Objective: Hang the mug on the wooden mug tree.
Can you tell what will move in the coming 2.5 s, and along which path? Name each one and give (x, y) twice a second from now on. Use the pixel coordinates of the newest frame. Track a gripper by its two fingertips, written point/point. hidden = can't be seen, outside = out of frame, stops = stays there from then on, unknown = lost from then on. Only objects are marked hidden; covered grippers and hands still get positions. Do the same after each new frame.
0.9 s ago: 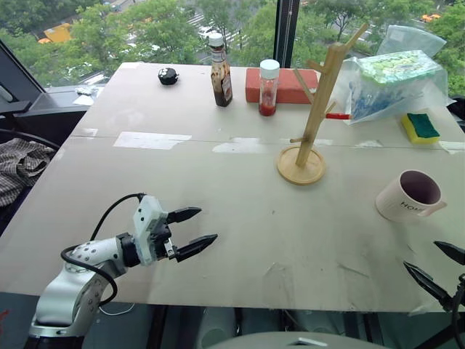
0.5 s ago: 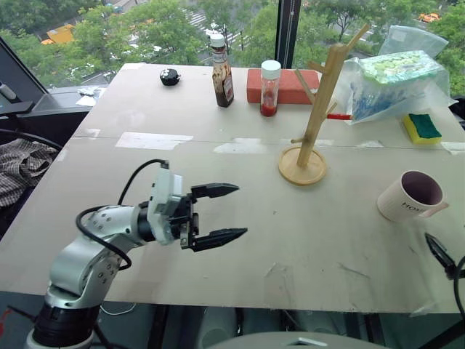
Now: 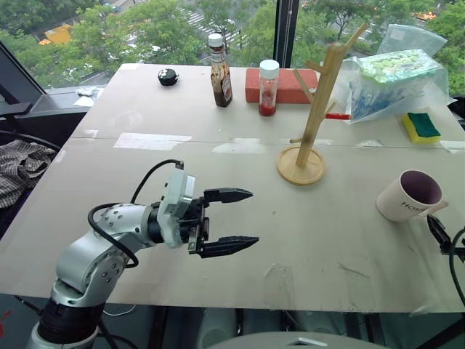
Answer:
pale pink mug: (409, 196) (392, 180) (374, 163) (351, 148) (332, 144) (328, 141)
left gripper: (253, 194)/(259, 238) (240, 186)/(250, 226) (227, 177)/(242, 213) (210, 176)/(228, 212) (197, 184)/(219, 220) (193, 184)/(216, 220)
right gripper: (427, 214)/(464, 198) (411, 182)/(434, 171) (395, 149)/(403, 144) (372, 133)/(377, 125) (355, 139)/(361, 123) (356, 142)/(366, 125)

